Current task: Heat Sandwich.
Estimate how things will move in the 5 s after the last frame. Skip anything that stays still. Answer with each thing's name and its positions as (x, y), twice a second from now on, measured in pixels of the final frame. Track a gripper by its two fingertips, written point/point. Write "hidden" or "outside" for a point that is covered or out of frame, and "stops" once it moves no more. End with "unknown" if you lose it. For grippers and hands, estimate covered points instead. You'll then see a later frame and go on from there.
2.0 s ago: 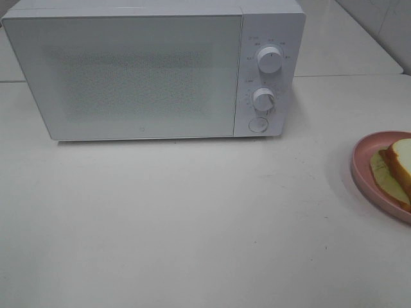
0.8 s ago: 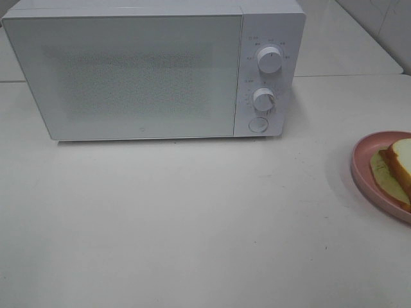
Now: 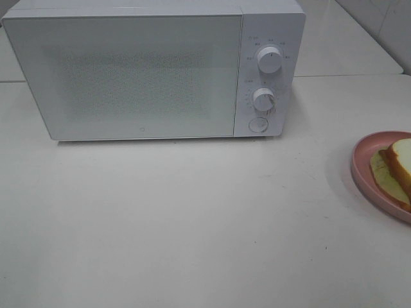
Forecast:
black robot gripper: outside outside outside outside outside outside outside (328, 45)/(332, 35) (278, 86)/(281, 80) (269, 112)/(271, 107) (262, 133)/(262, 129)

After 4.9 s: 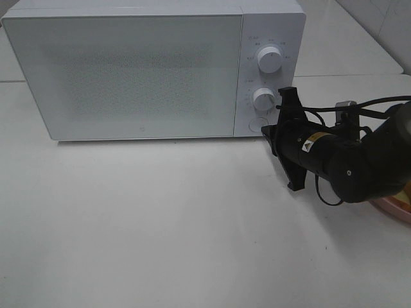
white microwave door: (132, 78) (132, 78) (132, 78) (132, 78) (110, 117) (85, 135) (80, 139) stops
black robot gripper: (263, 132)/(263, 128) (261, 135)/(261, 131) (256, 125)/(256, 121) (254, 125)/(254, 121) (254, 125)/(254, 121) (254, 125)/(254, 121) (254, 125)/(254, 121) (261, 123)/(261, 119) (273, 123)/(273, 119) (288, 133)/(288, 130) (313, 139)/(313, 135)

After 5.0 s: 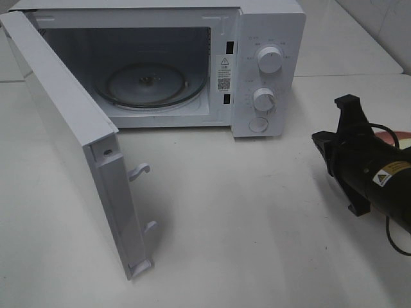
black robot gripper: (313, 139)/(313, 135) (317, 121)/(319, 118) (315, 115)/(319, 112) (319, 119)/(326, 118) (324, 96)/(339, 85) (324, 113)/(350, 98) (335, 122)/(384, 113) (349, 132)/(397, 130) (345, 146)/(389, 147) (337, 162)/(378, 162) (340, 164)/(379, 164)

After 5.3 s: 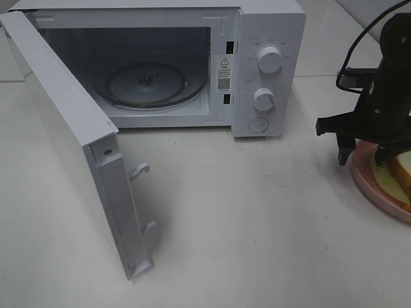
pink plate with sandwich: (408, 176) (408, 176) (409, 176) (410, 176) (410, 176) (410, 176) hidden hidden hidden (410, 156) (369, 155)
black robot gripper: (342, 165)/(380, 165) (341, 180)/(375, 180) (346, 185)/(369, 184) (355, 185)/(367, 181) (360, 185)/(373, 179) (366, 184)/(378, 178) (383, 177)/(391, 173) (400, 171)/(405, 169) (409, 174)/(410, 170) (409, 190)/(410, 179) (381, 198)/(382, 184)

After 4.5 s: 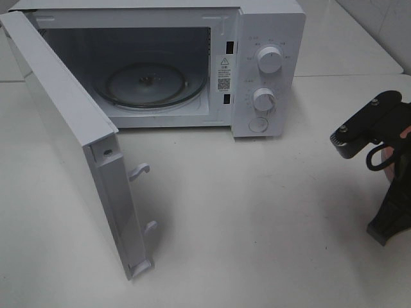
pink plate with sandwich: (410, 157) (366, 155) (314, 157) (248, 164) (207, 152) (177, 132) (163, 113) (151, 96) (140, 78) (137, 71) (144, 75)
black robot gripper: (408, 193)/(410, 181) (379, 198)/(380, 185) (343, 202)/(345, 187) (297, 198)/(298, 184) (257, 181)/(257, 167) (222, 155)/(222, 143) (205, 133)/(205, 122) (192, 115)/(192, 105) (178, 97)/(178, 87) (173, 90)/(173, 80) (177, 95)/(177, 85)

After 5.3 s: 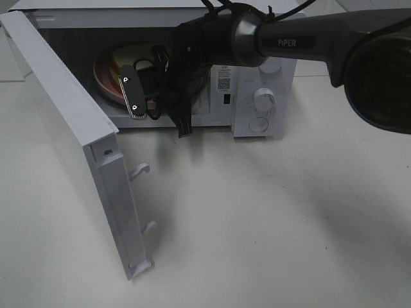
black robot gripper: (175, 96)/(173, 83) (171, 103)/(169, 81) (167, 113)/(165, 84) (171, 119)/(167, 88) (188, 135)/(181, 100) (214, 152)/(207, 115) (242, 163)/(238, 130) (255, 148)/(280, 135) (335, 148)/(367, 143) (397, 147)/(410, 142) outside

